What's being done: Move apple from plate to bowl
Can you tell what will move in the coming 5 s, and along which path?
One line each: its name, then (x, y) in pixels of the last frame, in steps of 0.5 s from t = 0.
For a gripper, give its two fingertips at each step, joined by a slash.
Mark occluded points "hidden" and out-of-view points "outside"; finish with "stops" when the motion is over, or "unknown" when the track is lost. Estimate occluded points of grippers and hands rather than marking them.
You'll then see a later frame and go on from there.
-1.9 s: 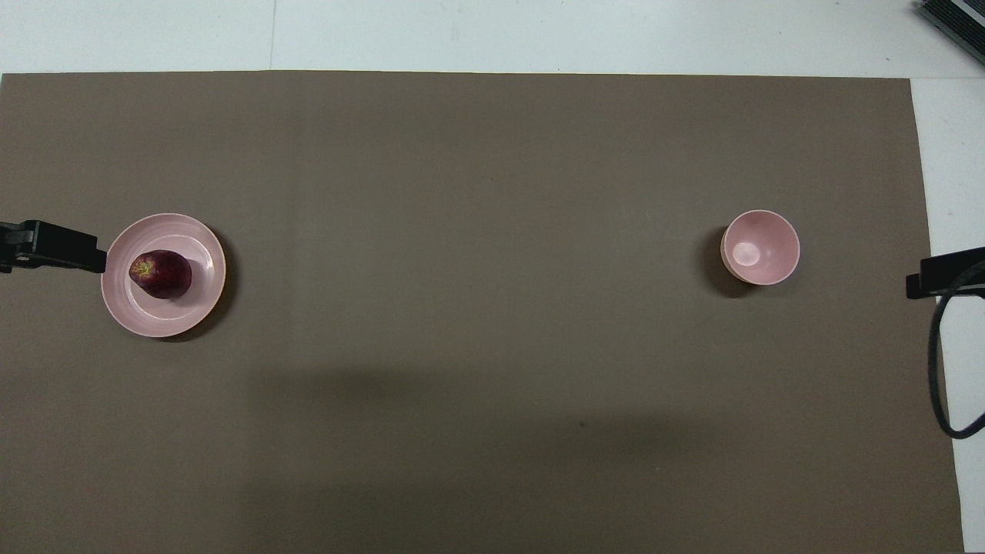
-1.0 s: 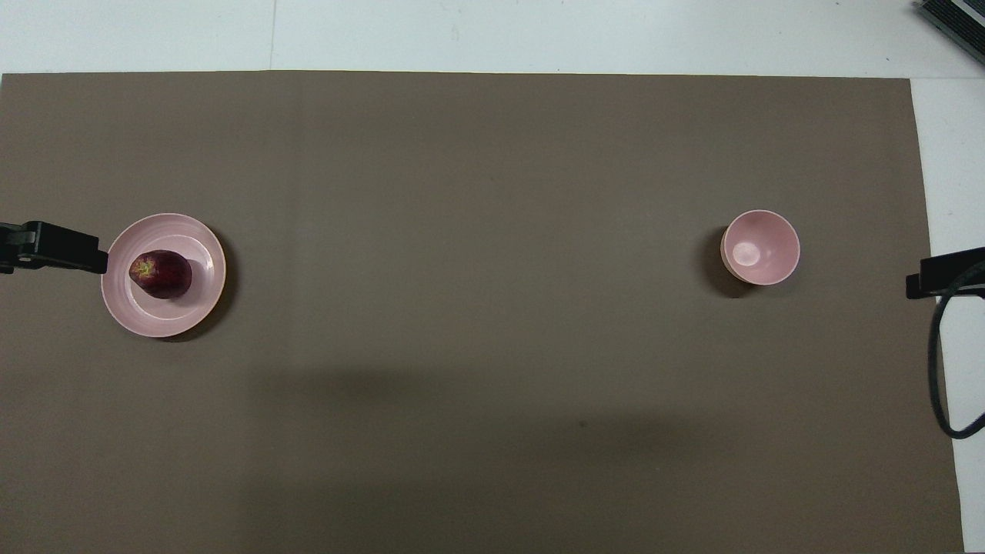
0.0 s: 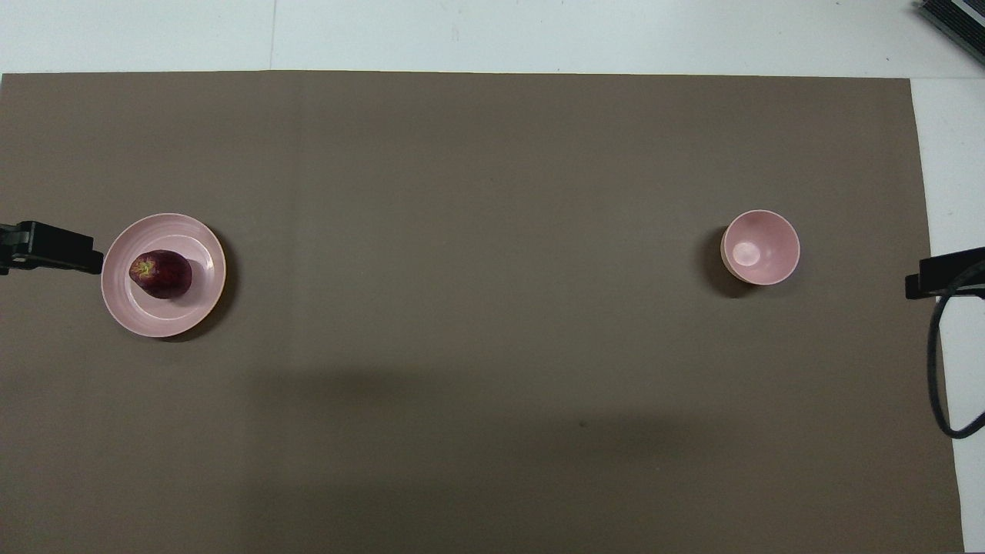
dark red apple: (160, 274) (160, 274) (160, 274) (160, 274) (160, 274) (160, 274) (160, 274) (160, 274) (161, 274) (162, 281) (185, 277)
robot's left gripper: (91, 263)/(2, 264) (88, 263)/outside (106, 269)/(22, 271) (137, 260)/(62, 264) (154, 251)/(86, 257) (162, 256)/(101, 262) (183, 267)/(126, 273) (187, 259)/(130, 265) (184, 260)/(135, 265) (181, 267)/(138, 273) (205, 258)/(166, 278)
robot's right gripper: outside/(914, 288) outside/(914, 288) outside/(913, 289) outside/(913, 292) outside/(913, 293) outside/(914, 294) outside/(913, 294) outside/(914, 296) outside/(912, 299) outside/(912, 301) (979, 324)/(895, 327)

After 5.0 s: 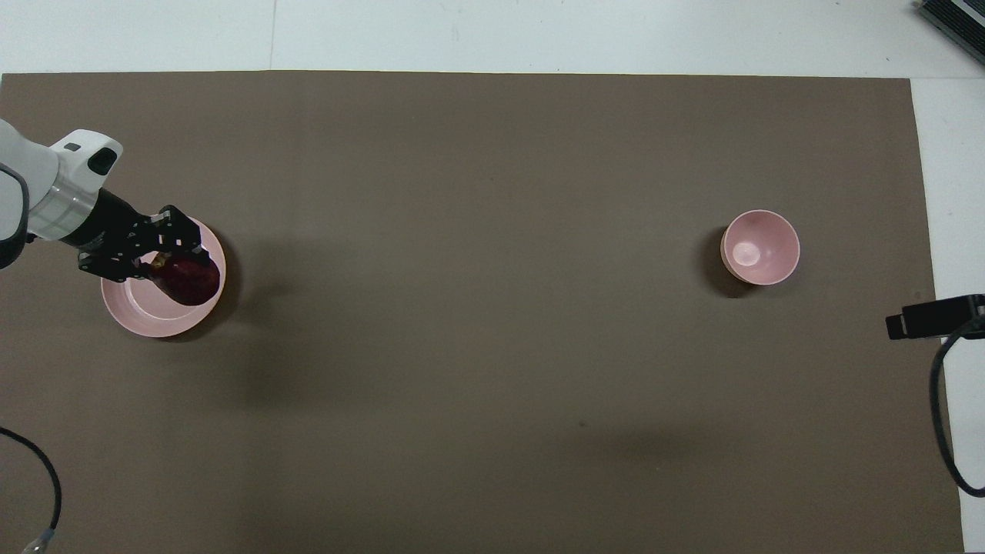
dark red apple: (186, 277) (302, 271) (409, 267) (512, 269) (620, 301) (670, 324) (700, 335) (711, 345) (713, 348) (725, 351) (749, 348)
robot's left gripper: (208, 259)/(169, 278) (318, 252)/(290, 291) (421, 244)/(398, 295) (522, 232)/(509, 290) (621, 274)/(616, 333) (669, 296)/(669, 359) (696, 306)/(701, 370) (709, 316)/(714, 381) (710, 317)/(715, 382) (685, 297)/(689, 383) (576, 245)/(574, 320)
robot's right gripper: (978, 325)/(895, 328) (922, 329)/(861, 347) (823, 336)/(779, 353) (746, 336)/(719, 345) (722, 330)/(704, 323) (712, 333)/(692, 312) (710, 341)/(689, 316) (708, 349)/(685, 326) (704, 351)/(684, 330) (704, 356)/(681, 334) (753, 349)/(716, 341)

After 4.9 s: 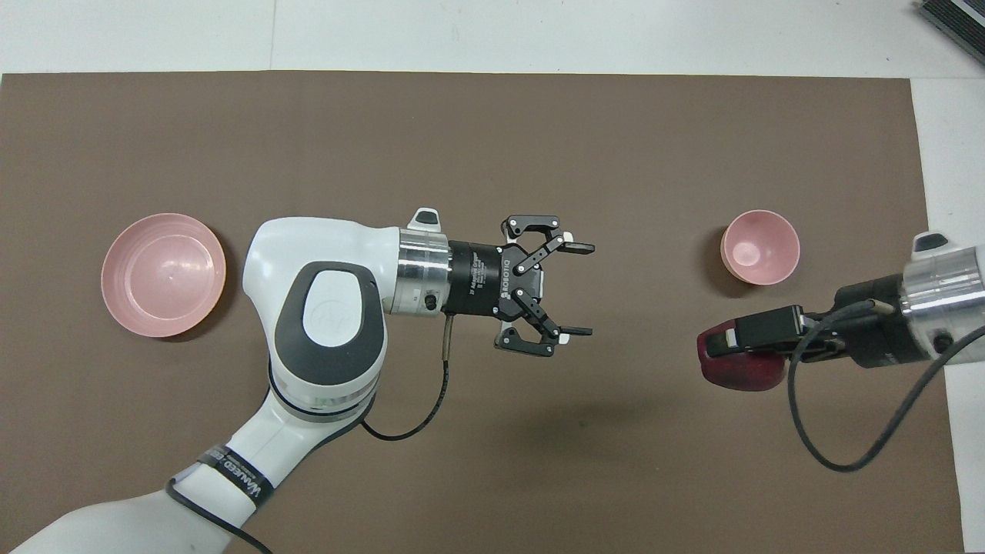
dark red apple: (743, 354) (794, 302) (777, 241) (770, 242) (765, 245) (762, 249) stops
robot's left gripper: (588, 249)/(586, 325) (495, 234)/(482, 300) (413, 233)/(380, 286) (324, 212)/(275, 252) (228, 198)/(164, 220) (155, 202)/(82, 201) (111, 246)/(26, 242) (106, 271)/(13, 268) stops
robot's right gripper: (744, 354)/(709, 345) (809, 294)/(761, 301) (799, 226)/(749, 245) (794, 217)/(748, 241) (793, 225)/(748, 248) (785, 231)/(742, 252) (784, 235)/(742, 256) (781, 239)/(739, 259) (786, 236)/(736, 259) (801, 223)/(746, 244) (847, 231)/(780, 246)

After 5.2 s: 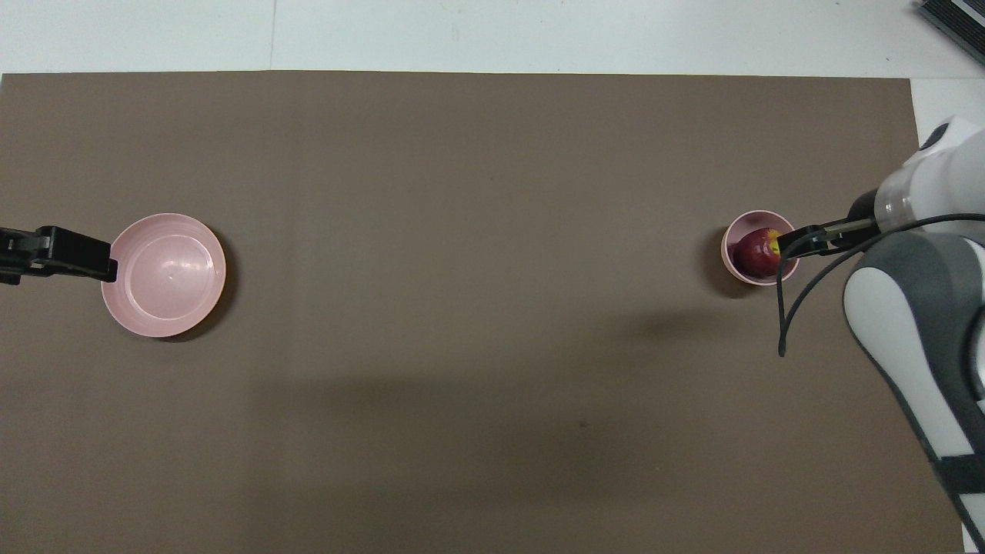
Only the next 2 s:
robot's right gripper: (857, 242)/(788, 252) (901, 268)/(824, 272) (885, 287)/(804, 287) outside/(911, 285) outside/(925, 305)

